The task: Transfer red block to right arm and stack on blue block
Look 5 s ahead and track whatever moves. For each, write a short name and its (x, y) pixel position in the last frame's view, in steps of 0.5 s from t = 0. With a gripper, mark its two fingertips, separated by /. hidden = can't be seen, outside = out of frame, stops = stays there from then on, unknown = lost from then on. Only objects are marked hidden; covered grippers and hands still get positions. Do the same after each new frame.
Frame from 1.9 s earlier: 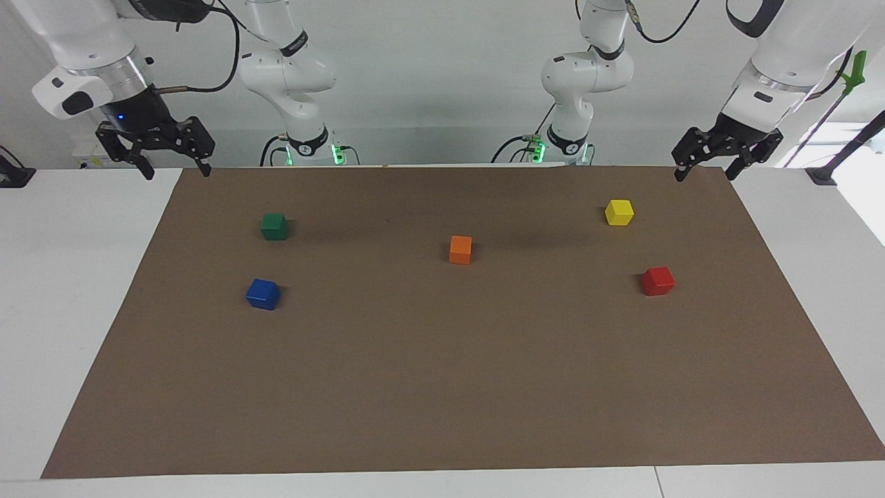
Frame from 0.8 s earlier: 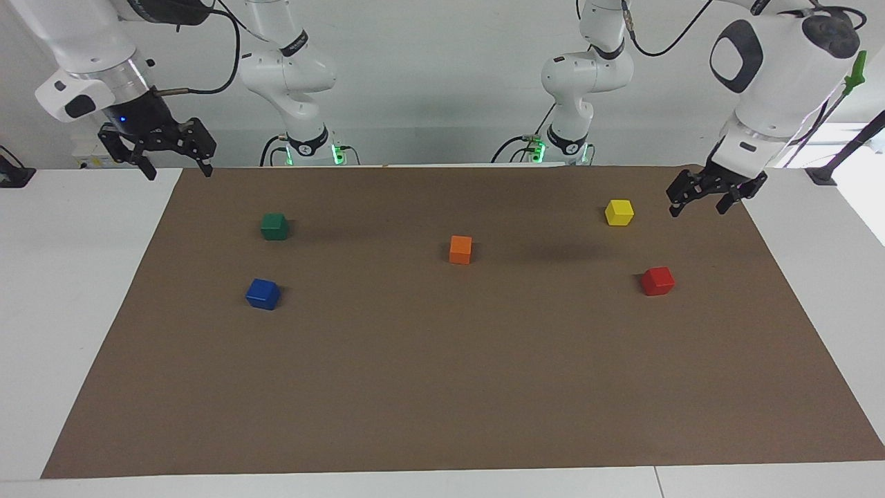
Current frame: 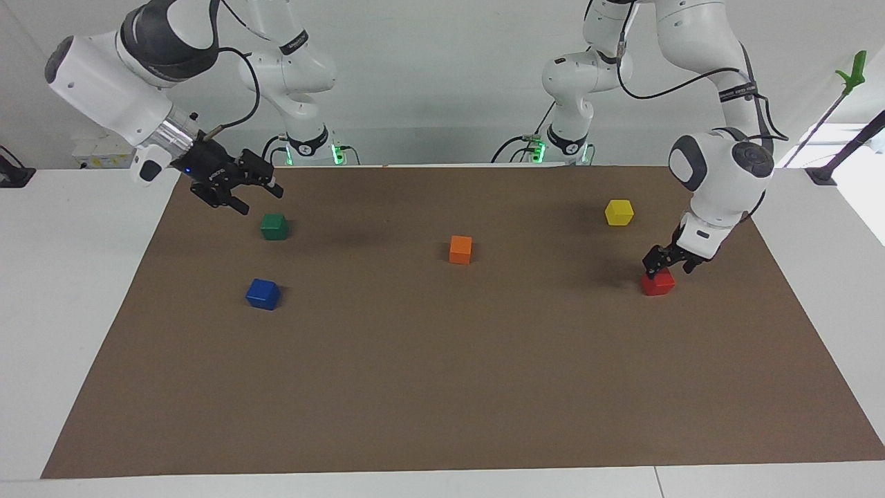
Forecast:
red block: (657, 281) (658, 281) (661, 271) (627, 216) (575, 140) (541, 120) (528, 120) (527, 122) (525, 124) stops
robot's left gripper: (654, 276)/(688, 269) (644, 283)/(677, 277) (649, 277)/(668, 273) (620, 220)/(635, 209) (576, 151)/(579, 134) (542, 129)/(538, 110) (525, 133)/(521, 114) (525, 138)/(521, 120) (525, 137)/(520, 119) (523, 138)/(517, 120) (517, 136)/(512, 117)
robot's right gripper: (249, 211)/(280, 194) (294, 217)/(308, 190) (339, 194)/(336, 163) (390, 162)/(371, 129) (420, 145)/(390, 118) (440, 146)/(407, 123) (476, 161)/(452, 134) (507, 153)/(484, 125) (528, 143)/(504, 113) (540, 139)/(516, 108) (549, 126)/(522, 95)

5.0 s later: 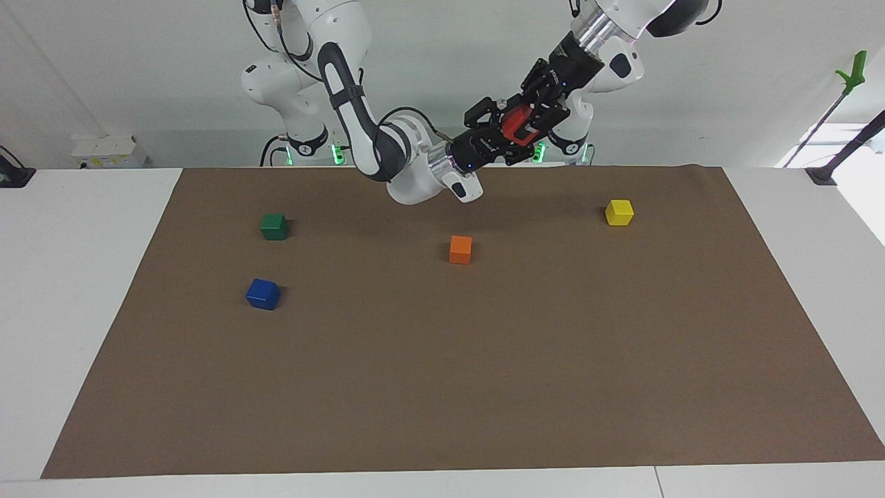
red block: (519, 124) (519, 127) (519, 128) (517, 131) (509, 146) (479, 174) (443, 181) (392, 204) (319, 219) (260, 238) (246, 267)
robot's left gripper: (517, 136)/(512, 117) (516, 135)/(511, 117) (515, 135)/(510, 117) (519, 136)/(512, 111) (564, 135)/(552, 109) (646, 154)/(656, 133) (685, 166)/(719, 148) (687, 174)/(727, 161) (668, 178)/(711, 169) (669, 163)/(714, 155) (680, 121)/(726, 114)
robot's right gripper: (549, 125)/(523, 95) (544, 125)/(521, 100) (544, 123)/(527, 105) (543, 126)/(527, 108) (533, 149)/(519, 130) (501, 180)/(496, 160) (463, 191)/(468, 170) (401, 217)/(418, 202) (314, 234)/(338, 228) (249, 248)/(275, 249) (240, 279)/(265, 282)

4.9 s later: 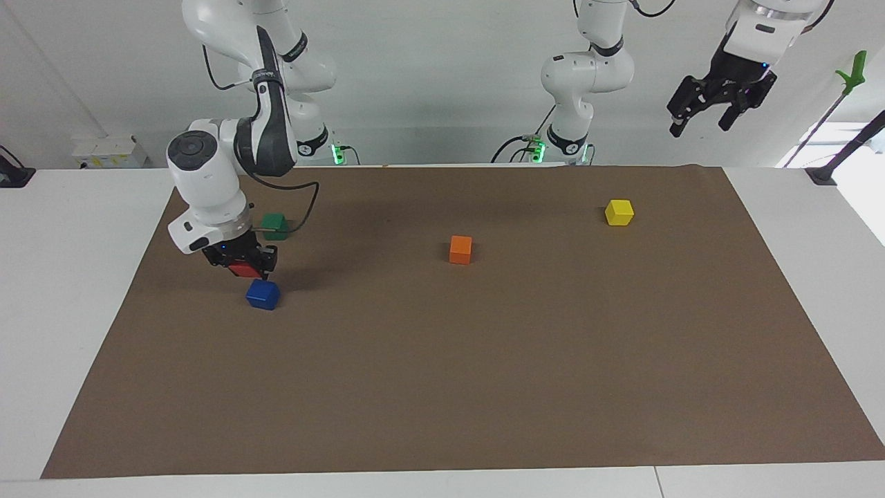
red block: (245, 264) (250, 278) (253, 288) stops
robot's left gripper: (678, 132)/(724, 125) (660, 157)/(706, 151) (653, 182)/(700, 178) (652, 193)/(698, 188) (654, 196)/(699, 191) (653, 194)/(698, 189) (656, 169)/(701, 164) (654, 171)/(700, 166) stops
robot's right gripper: (239, 273)/(263, 276) (244, 290)/(267, 295) (245, 297)/(267, 304) (245, 298)/(267, 305) (243, 296)/(269, 306) (236, 294)/(273, 307) (220, 274)/(263, 287) (215, 230)/(263, 235) (196, 185)/(249, 182) (169, 190)/(224, 187) (176, 199)/(230, 198)

